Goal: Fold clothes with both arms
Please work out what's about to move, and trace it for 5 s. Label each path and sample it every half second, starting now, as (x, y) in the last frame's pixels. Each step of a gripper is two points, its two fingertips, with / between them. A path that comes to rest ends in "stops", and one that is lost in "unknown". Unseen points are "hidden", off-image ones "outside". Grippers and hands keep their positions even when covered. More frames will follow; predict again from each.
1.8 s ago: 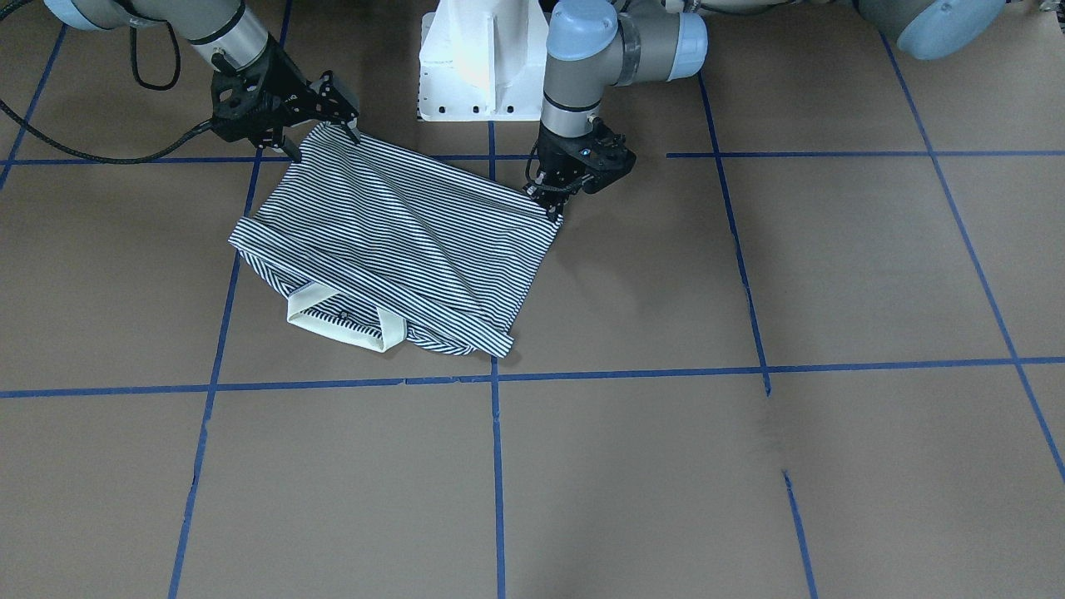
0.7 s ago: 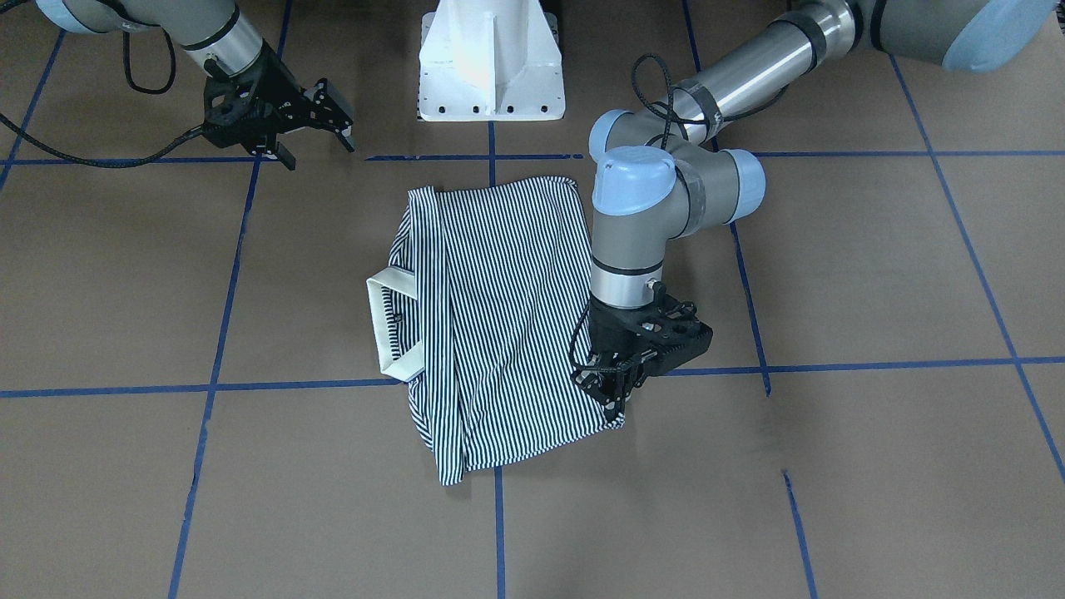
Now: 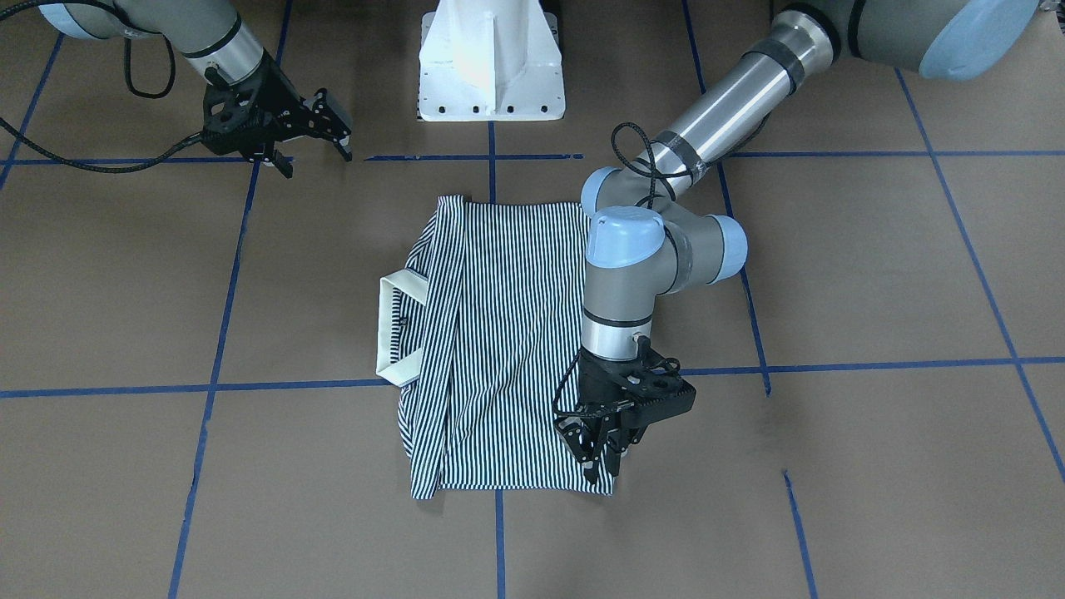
robot's left gripper: (604, 478)/(596, 481) (634, 470)/(577, 484) (642, 424)/(582, 435) (698, 365)/(636, 371) (733, 356)/(671, 360) (742, 356)/(679, 360) stops
robot's right gripper: (349, 160)/(294, 175) (344, 173)/(288, 187) (383, 193)/(324, 199) (448, 201)/(390, 207) (478, 206)/(424, 214) (469, 217)/(417, 225) (457, 220)/(405, 227) (403, 223)/(347, 229) (377, 220)/(317, 229) (453, 233)/(397, 248) (463, 220)/(416, 232)

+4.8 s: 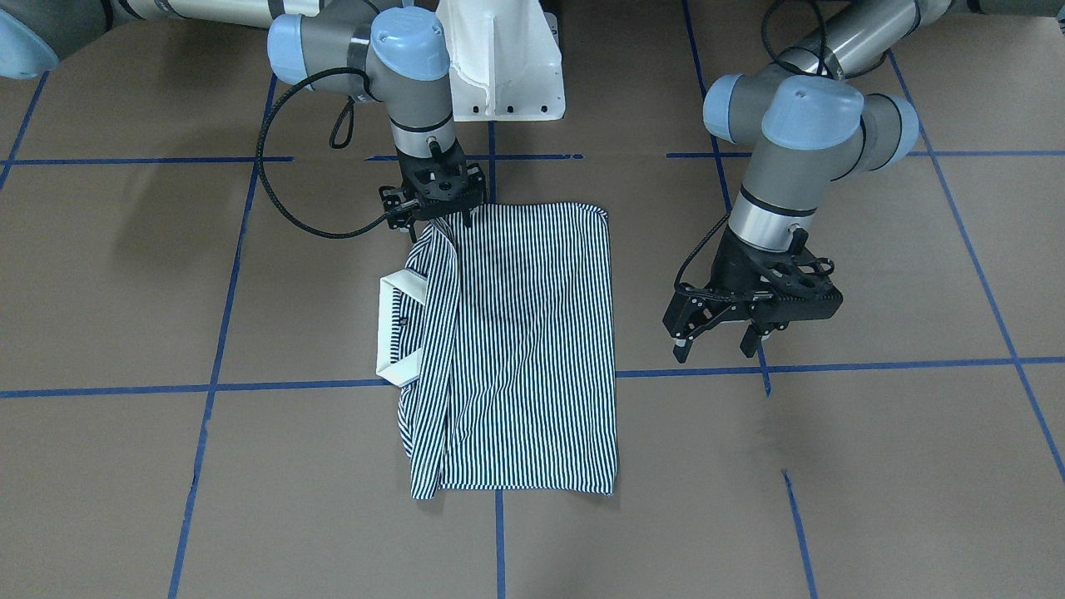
robot's right gripper: (465, 226)/(415, 240) (453, 215)/(405, 224) (446, 208)/(413, 211) (433, 209)/(428, 210) (424, 205)/(423, 205) (412, 193)/(411, 193) (424, 198)/(385, 199) (442, 232)/(384, 236) (445, 259)/(387, 265) (436, 263)/(379, 268) (435, 264)/(379, 269)

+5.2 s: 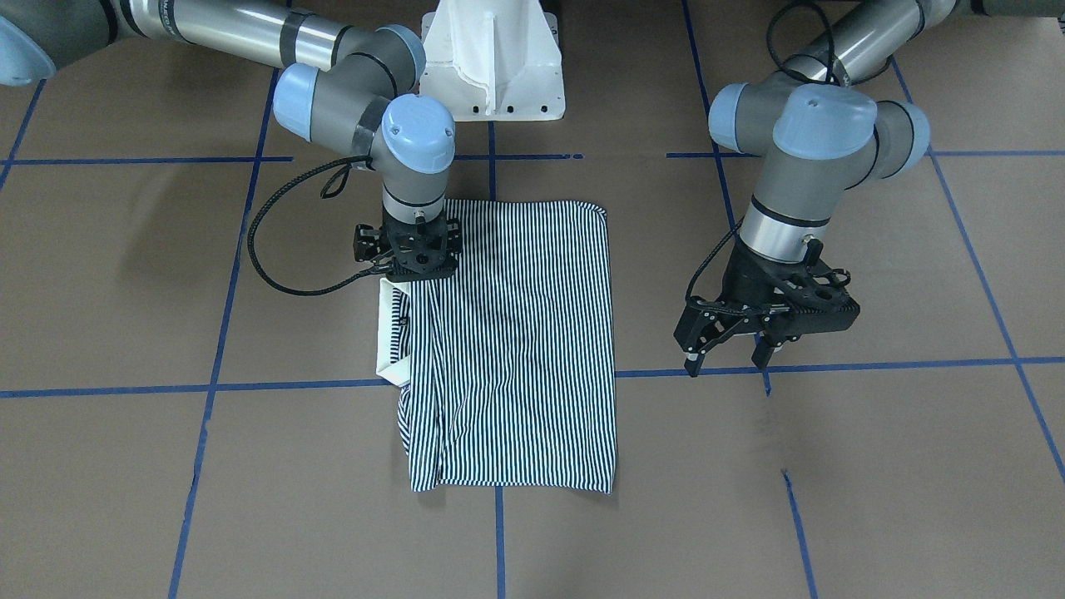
robot's left gripper: (755, 369)/(692, 375) (753, 368)/(690, 374) (748, 368)/(685, 373) (748, 368)/(684, 373) (746, 365)/(683, 369) (746, 364)/(683, 368) (744, 363)/(681, 367) (742, 363)/(679, 367) (722, 343)/(663, 348) (644, 248)/(598, 262) (604, 210)/(563, 233)
robot's right gripper: (434, 264)/(378, 270) (409, 271)/(352, 277) (352, 284)/(290, 292) (392, 311)/(328, 321) (445, 343)/(384, 353) (433, 347)/(373, 357) (400, 362)/(339, 374) (346, 383)/(280, 399) (393, 350)/(325, 367) (405, 280)/(337, 289) (423, 251)/(356, 256)

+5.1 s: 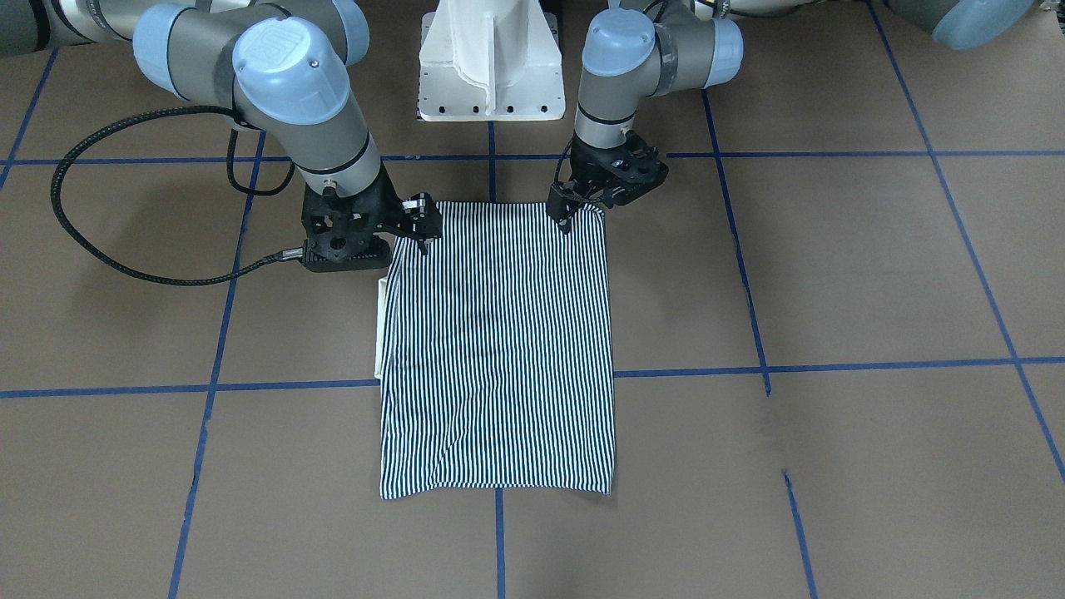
robot's left gripper: (605, 210)/(564, 233) (610, 215)/(572, 237) (608, 221)/(578, 239) (594, 228)/(586, 233) (590, 229)/(588, 230) (608, 215)/(573, 235) (603, 201)/(562, 224) (592, 208)/(570, 221) (584, 215)/(579, 218) (604, 203)/(575, 219) (616, 198)/(575, 222)

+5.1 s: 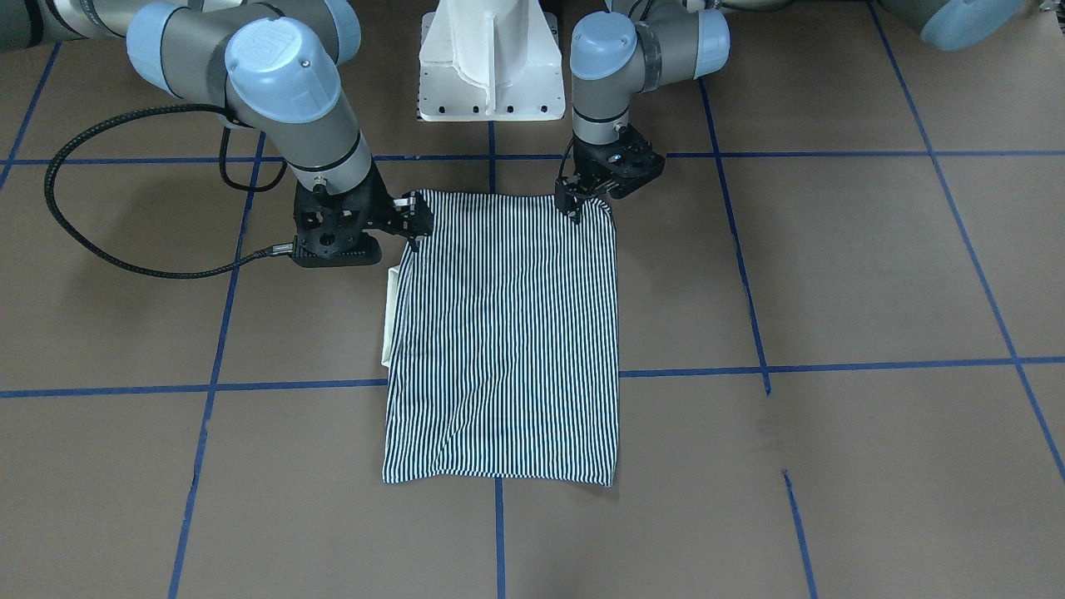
robot's left gripper: (616, 199)/(576, 223) (615, 204)/(580, 225) (597, 217)/(595, 218) (592, 209)/(591, 210) (590, 196)/(588, 197) stops
robot's right gripper: (414, 247)/(349, 251) (415, 246)/(349, 249) (415, 245)/(349, 249) (409, 237)/(344, 239) (443, 200)/(385, 189) (477, 207)/(433, 183) (479, 230)/(442, 201) (474, 225)/(438, 195) (469, 222)/(445, 202) (467, 220)/(450, 206) (462, 213)/(461, 212)

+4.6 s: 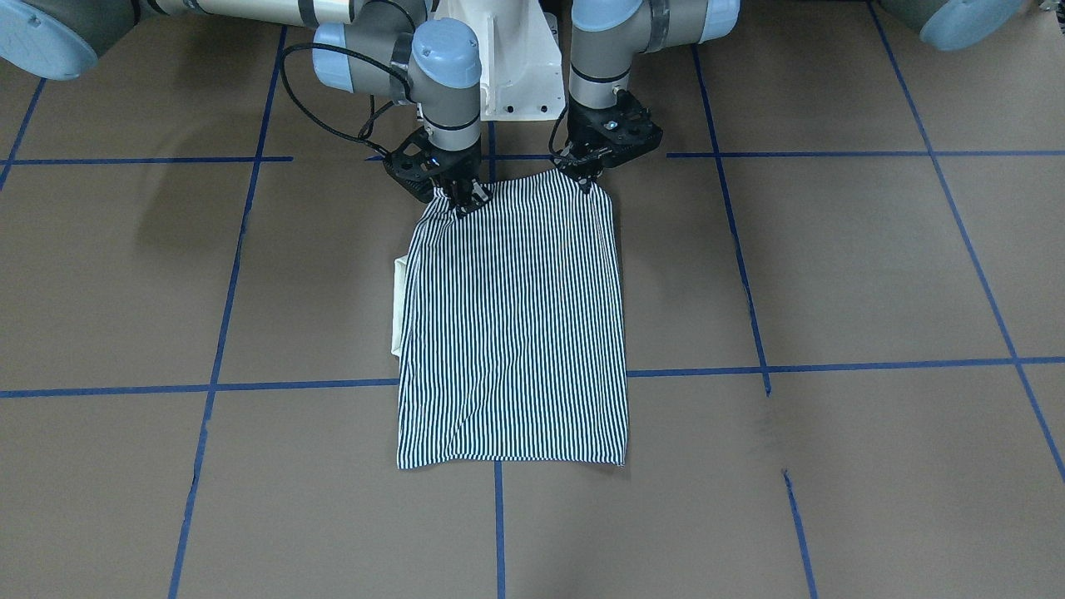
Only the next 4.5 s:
striped shirt with white collar: (511, 323) (511, 320) (513, 307) (514, 295) (515, 305) (516, 315) (518, 325) (519, 338) (521, 352) (521, 353)
robot's left gripper: (587, 192)/(585, 193) (586, 192)/(584, 193) (584, 185)/(582, 185) (573, 158)/(571, 159) (571, 158)/(569, 159) (587, 185)/(585, 186) (587, 227)/(585, 228) (588, 273)/(586, 274) (650, 387)/(637, 394) (686, 372)/(635, 396)
robot's right gripper: (464, 217)/(455, 210) (463, 212)/(462, 210) (455, 198)/(453, 196) (453, 186)/(451, 185) (457, 195)/(455, 194) (457, 226)/(455, 225) (468, 262)/(466, 261) (469, 309)/(467, 308) (472, 411)/(455, 396) (465, 441)/(415, 407)

